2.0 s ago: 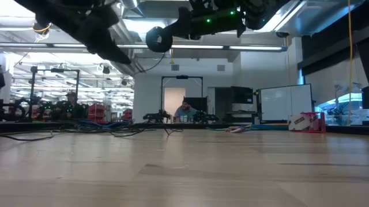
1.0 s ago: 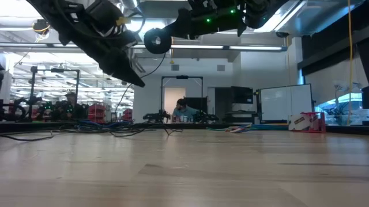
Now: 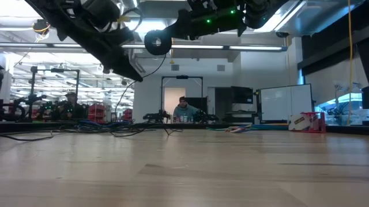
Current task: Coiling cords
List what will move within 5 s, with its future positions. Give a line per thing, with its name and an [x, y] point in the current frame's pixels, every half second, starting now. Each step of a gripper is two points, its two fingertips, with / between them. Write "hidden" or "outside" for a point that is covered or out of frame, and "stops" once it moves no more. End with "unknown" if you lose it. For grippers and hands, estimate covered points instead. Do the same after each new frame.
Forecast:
black spool: [158, 42] [158, 42] [157, 42] [154, 51] [151, 59] [150, 65] stops
thin black cord: [116, 120] [116, 119] [115, 119] [113, 118] [111, 117] [112, 117] [107, 117] [102, 116] [98, 114] [95, 113] [97, 114]
robot's left gripper: [141, 80]/[142, 81] [142, 81]/[142, 82] [139, 77]/[139, 77] [133, 46]/[133, 46] [134, 47]/[134, 47] [139, 50]/[139, 50] [149, 52]/[150, 51] [153, 50]/[154, 48] [160, 63]/[161, 62] [151, 64]/[151, 64] [131, 61]/[131, 62]
robot's right gripper: [161, 33]/[161, 33] [161, 32]/[161, 32] [160, 33]/[161, 33] [161, 37]/[161, 37] [158, 51]/[158, 51] [155, 57]/[155, 56] stops

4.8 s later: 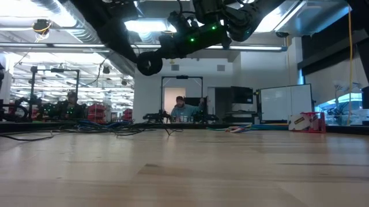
black spool: [149, 64] [149, 64] [149, 64] [150, 64] [150, 65] [150, 64] [148, 58] [147, 55] [144, 70] [154, 93] [181, 92]
thin black cord: [95, 113] [101, 116] [110, 120] [110, 120] [110, 120] [111, 121] [111, 120] [108, 119] [115, 123] [116, 126] [118, 127]
robot's left gripper: [138, 62]/[138, 63] [125, 64]/[125, 66] [123, 68]/[123, 70] [134, 73]/[134, 74] [134, 93]/[134, 94] [136, 91]/[136, 91] [133, 93]/[133, 93] [129, 67]/[129, 67] [129, 49]/[129, 49] [132, 66]/[132, 66] [125, 96]/[125, 96]
robot's right gripper: [154, 55]/[155, 55] [155, 55]/[155, 55] [155, 56]/[155, 56] [155, 56]/[155, 56] [154, 55]/[155, 55] [155, 56]/[155, 56] [153, 48]/[153, 48] [151, 46]/[151, 46] [149, 58]/[149, 58] [155, 82]/[155, 82] [176, 85]/[176, 85]

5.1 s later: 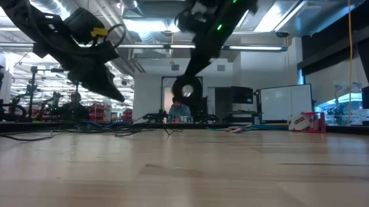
black spool: [187, 90] [226, 87] [237, 84] [230, 89] [244, 109] [261, 120] [265, 121] [264, 121] [257, 120] [243, 117] [231, 118]
thin black cord: [119, 127] [127, 127] [135, 124] [139, 123] [142, 124] stops
robot's left gripper: [124, 100]/[124, 100] [117, 119]/[117, 119] [101, 126]/[101, 126] [133, 87]/[133, 87] [167, 87]/[167, 87] [195, 132]/[195, 132] [183, 136]/[183, 136] [145, 121]/[145, 121] [174, 88]/[173, 87] [218, 102]/[218, 104] [222, 113]/[221, 114]
robot's right gripper: [183, 81]/[183, 81] [229, 60]/[229, 60] [232, 75]/[232, 75] [223, 70]/[223, 71] [248, 103]/[248, 103] [257, 114]/[257, 114] [264, 118]/[265, 118] [258, 116]/[258, 116] [251, 113]/[251, 113] [238, 106]/[239, 106] [225, 108]/[225, 108]

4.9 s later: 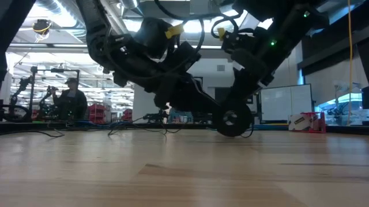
black spool: [232, 118] [230, 120] [232, 120] [235, 116] [235, 112] [237, 97] [234, 91] [227, 84] [221, 68] [215, 52] [214, 48]
robot's left gripper: [223, 111]/[222, 113] [219, 116]/[219, 116] [218, 118]/[218, 118] [221, 113]/[221, 113] [223, 109]/[223, 109] [226, 90]/[226, 90] [227, 75]/[227, 75] [222, 72]/[222, 72] [195, 81]/[196, 81] [220, 96]/[223, 98] [222, 92]/[225, 93]
robot's right gripper: [226, 107]/[227, 107] [223, 109]/[224, 109] [231, 99]/[233, 101] [251, 63]/[252, 64] [246, 92]/[248, 93] [238, 86]/[239, 89] [236, 86]/[236, 86] [232, 77]/[232, 77] [229, 58]/[230, 59] [223, 45]/[223, 45] [222, 44]/[222, 44]

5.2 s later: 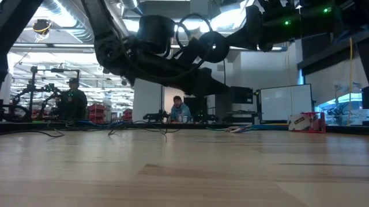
black spool: [213, 47] [214, 47] [214, 48] [215, 49] [215, 51] [215, 49] [215, 52] [216, 54] [216, 56] [217, 59] [220, 66]
robot's left gripper: [225, 90]/[228, 91] [223, 91]/[223, 91] [208, 97]/[208, 97] [190, 83]/[190, 83] [191, 81]/[191, 81] [191, 81]/[191, 81] [192, 73]/[192, 73] [199, 92]/[201, 95] [207, 111]/[209, 117] [209, 116]/[209, 116] [192, 98]/[192, 98]
robot's right gripper: [222, 43]/[222, 43] [221, 41]/[221, 41] [223, 42]/[223, 42] [225, 47]/[226, 47] [224, 44]/[224, 44] [224, 42]/[224, 42] [224, 45]/[224, 45] [224, 47]/[225, 47] [225, 48]/[225, 48] [225, 49]/[225, 49] [228, 56]/[228, 56]

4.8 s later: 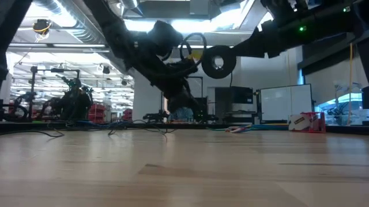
black spool: [219, 62] [221, 73] [220, 82] [202, 80] [192, 60] [189, 44] [191, 31] [191, 15] hidden hidden [212, 44]
thin black cord: [150, 122] [148, 118] [146, 113] [146, 110] [146, 113] [146, 112] [146, 108] [146, 104] [145, 101] [140, 101] [131, 102]
robot's left gripper: [199, 108]/[199, 108] [189, 83]/[189, 83] [189, 69]/[189, 69] [199, 56]/[199, 56] [200, 62]/[200, 62] [197, 69]/[197, 70] [195, 72]/[195, 73] [195, 65]/[195, 65] [204, 55]/[204, 55] [191, 66]/[191, 66] [182, 73]/[182, 73]
robot's right gripper: [227, 53]/[227, 53] [229, 63]/[229, 63] [227, 74]/[227, 73] [209, 73]/[210, 73] [198, 53]/[199, 53] [196, 34]/[196, 34] [197, 28]/[197, 28] [199, 14]/[200, 14] outside outside [216, 33]/[216, 33]

